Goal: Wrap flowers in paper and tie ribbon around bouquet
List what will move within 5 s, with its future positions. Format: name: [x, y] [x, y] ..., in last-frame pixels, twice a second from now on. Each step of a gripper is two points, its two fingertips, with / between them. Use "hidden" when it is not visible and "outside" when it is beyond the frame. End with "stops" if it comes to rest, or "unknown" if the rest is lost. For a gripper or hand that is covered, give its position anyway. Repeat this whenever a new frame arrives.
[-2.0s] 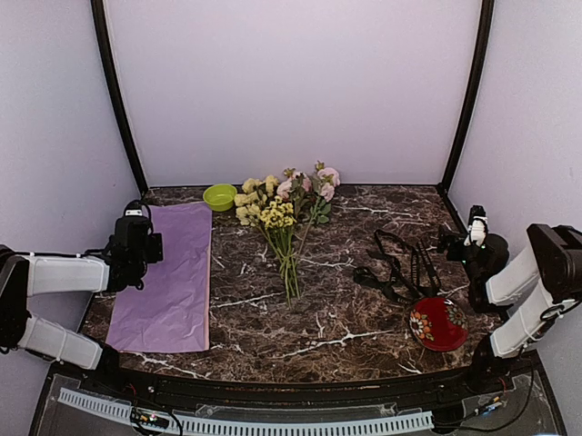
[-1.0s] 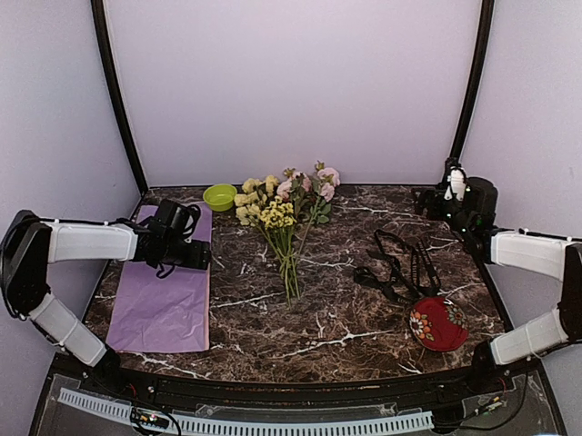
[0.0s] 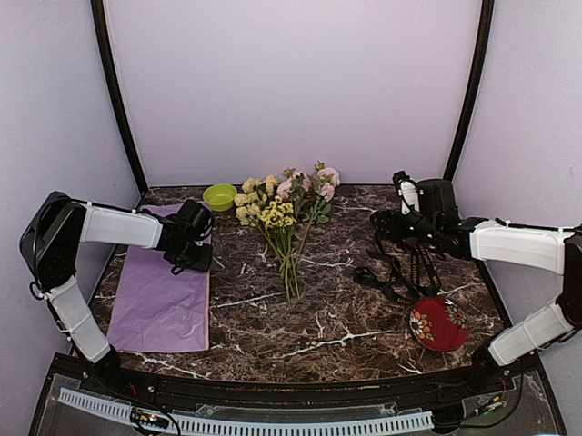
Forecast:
pink and purple wrapping paper: [166, 279] [157, 279] [163, 276] [158, 273] [150, 279] [150, 279] [150, 279] [143, 280] [130, 281] [128, 273] [146, 215]
robot's left gripper: [195, 262]/[208, 263] [198, 266]/[199, 267] [182, 238]/[182, 238] [175, 201]/[175, 201] [163, 237]/[188, 241] [174, 249]/[192, 254] [177, 251]/[190, 255] [170, 252]/[181, 258] [159, 259]/[168, 266] [155, 261]/[156, 261] [121, 153]/[121, 153]
robot's right gripper: [371, 218]/[402, 212] [370, 216]/[401, 209] [359, 217]/[388, 208] [296, 206]/[312, 193] [235, 231]/[257, 221] [248, 254]/[275, 238] [260, 270]/[286, 250] [260, 268]/[286, 247] [260, 269]/[286, 246] [267, 260]/[295, 237] [281, 239]/[310, 220]

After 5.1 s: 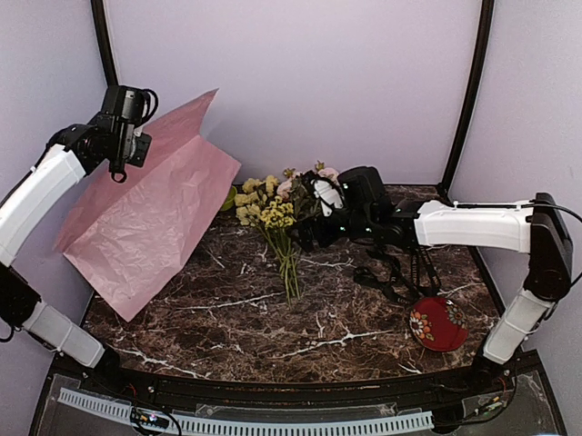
pink and purple wrapping paper: [148, 207] [240, 122] [306, 115] [297, 144] [287, 173] [279, 191] [277, 189] [277, 189] [310, 178] [368, 157] [427, 134]
robot's left gripper: [129, 144]/[129, 144] [236, 95]/[236, 95] [275, 78]/[275, 78] [244, 102]/[244, 102] [247, 149]/[247, 149] [240, 140]/[240, 140] [242, 140]/[242, 140] [239, 144]/[239, 144] [232, 142]/[243, 142] [278, 163]/[291, 174] [317, 261]/[318, 262]
robot's right gripper: [288, 232]/[317, 215] [357, 191]/[386, 189] [401, 161]/[430, 156] [414, 174]/[445, 176] [391, 182]/[416, 180] [389, 187]/[411, 180] [340, 262]/[362, 235] [313, 217]/[330, 200] [341, 171]/[341, 171] [464, 97]/[465, 97] [476, 92]/[476, 92]

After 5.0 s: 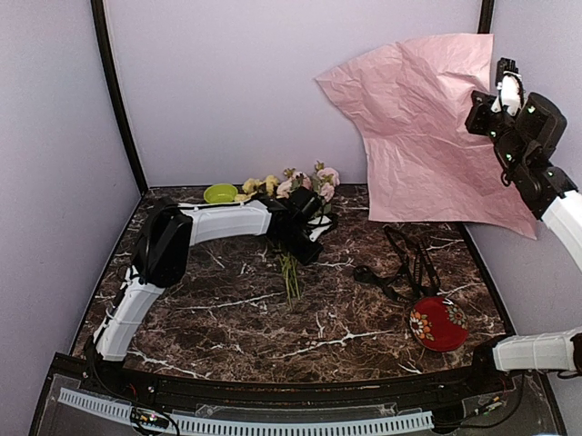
pink and purple wrapping paper: [431, 133] [429, 128] [419, 126] [368, 122] [325, 170] [314, 242] [314, 299] [301, 307] [309, 304] [301, 315] [292, 327]
pale yellow rose stem: [264, 218] [253, 209] [245, 203] [245, 203] hidden hidden [245, 203] stops
small yellow flower bunch: [282, 236] [255, 227] [235, 221] [235, 221] hidden hidden [235, 221] stops
pink rose stem: [307, 204] [297, 206] [289, 208] [289, 208] hidden hidden [289, 208] stops
robot's left gripper: [315, 260]/[317, 261] [267, 250]/[267, 250] [256, 240]/[260, 243] [192, 148]/[212, 163] [141, 170]/[162, 168] [156, 189]/[173, 188] [170, 210]/[186, 210] [233, 237]/[246, 244] [233, 253]/[246, 261] [195, 189]/[214, 195] [237, 265]/[250, 273]
robot's right gripper: [472, 92]/[473, 92] [453, 81]/[453, 81] [420, 79]/[420, 79] [412, 91]/[412, 90] [408, 80]/[408, 80] [352, 196]/[352, 196] [340, 209]/[340, 209] [315, 211]/[315, 211] [282, 207]/[283, 207] [281, 208]/[281, 208] [261, 205]/[272, 208]

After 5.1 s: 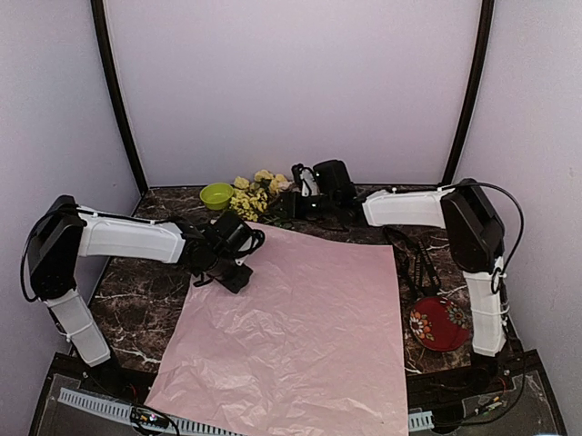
pink and purple wrapping paper: [289, 331] [279, 331] [276, 331] stops
black ribbon: [403, 270] [407, 270] [410, 268] [412, 266] [415, 264] [418, 262] [421, 260] [424, 258] [427, 256] [430, 253] [434, 250]
red floral plate: [438, 323] [438, 323] [441, 320] [445, 315] [449, 310] [453, 305] [457, 301] [462, 296] [466, 291] stops
robot's left gripper: [234, 273]/[246, 282] [221, 277]/[233, 285] [215, 276]/[227, 284] [212, 275]/[223, 283] [213, 274]/[225, 282] [217, 273]/[228, 281] [217, 272]/[229, 280] [216, 267]/[227, 275] [216, 268]/[227, 276] [216, 260]/[228, 268] [198, 256]/[213, 262]
robot's right gripper: [270, 208]/[285, 211] [365, 219]/[376, 220] [397, 263]/[399, 264] [434, 235]/[438, 236] [391, 261]/[393, 261] [411, 347]/[411, 346] [421, 346]/[422, 346] [439, 294]/[439, 294] [389, 259]/[390, 259] [441, 252]/[441, 252] [376, 208]/[394, 213]

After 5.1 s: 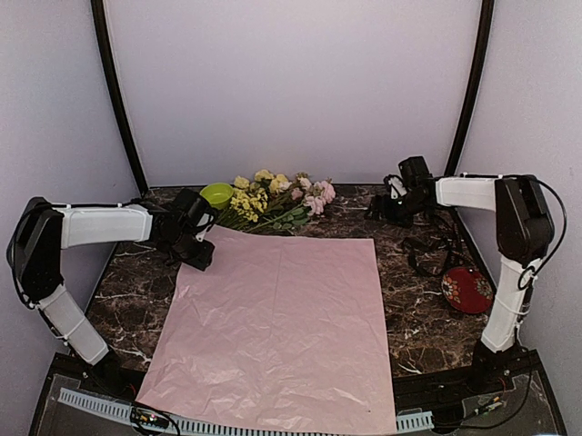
pink and purple wrapping paper: [274, 330] [266, 332] [259, 334] [253, 336] [285, 299] [337, 289] [364, 294] [366, 298] [365, 298] [359, 299] [354, 300]
robot's left gripper: [196, 257]/[211, 262] [199, 275]/[213, 280] [200, 275]/[214, 280] [201, 275]/[215, 280] [200, 263]/[215, 269] [210, 245]/[224, 249] [222, 247]/[235, 253] [228, 256]/[241, 262] [248, 283]/[260, 292] [228, 274]/[241, 282] [210, 228]/[224, 232]
robot's right gripper: [365, 216]/[387, 222] [351, 239]/[365, 244] [333, 242]/[342, 248] [338, 254]/[342, 254] [357, 218]/[357, 218] [462, 244]/[462, 244] [485, 247]/[485, 247] [485, 208]/[499, 227] [349, 259]/[367, 258] [331, 259]/[348, 262] [328, 242]/[345, 244]

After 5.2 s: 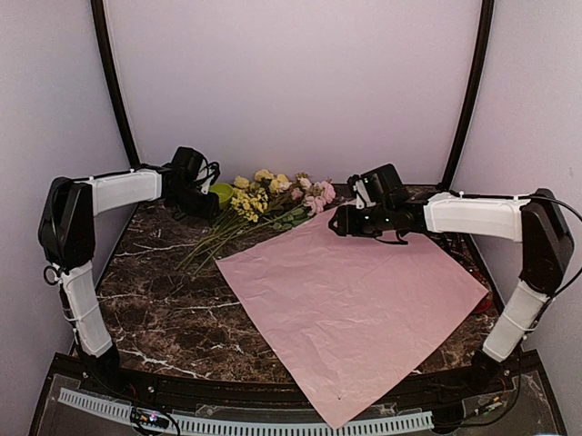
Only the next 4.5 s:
pale yellow rose stem: [245, 203] [243, 202] [243, 201] [246, 191] [279, 144] [306, 118] [322, 129] [342, 187] [348, 231] [346, 238]
robot's left gripper: [210, 212]/[220, 214] [213, 225]/[218, 226] [207, 228]/[214, 231] [213, 226]/[214, 226] [207, 174]/[208, 174] [275, 198]/[275, 199] [285, 207]/[288, 212] [254, 222]/[274, 233] [219, 227]/[241, 235] [197, 225]/[207, 228]
robot's right gripper: [329, 225]/[348, 227] [338, 238]/[357, 239] [337, 239]/[357, 240] [337, 240]/[357, 241] [334, 233]/[354, 233] [281, 172]/[289, 169] [276, 176]/[276, 176] [332, 228]/[332, 229] [348, 256]/[363, 264] [362, 239]/[379, 243]

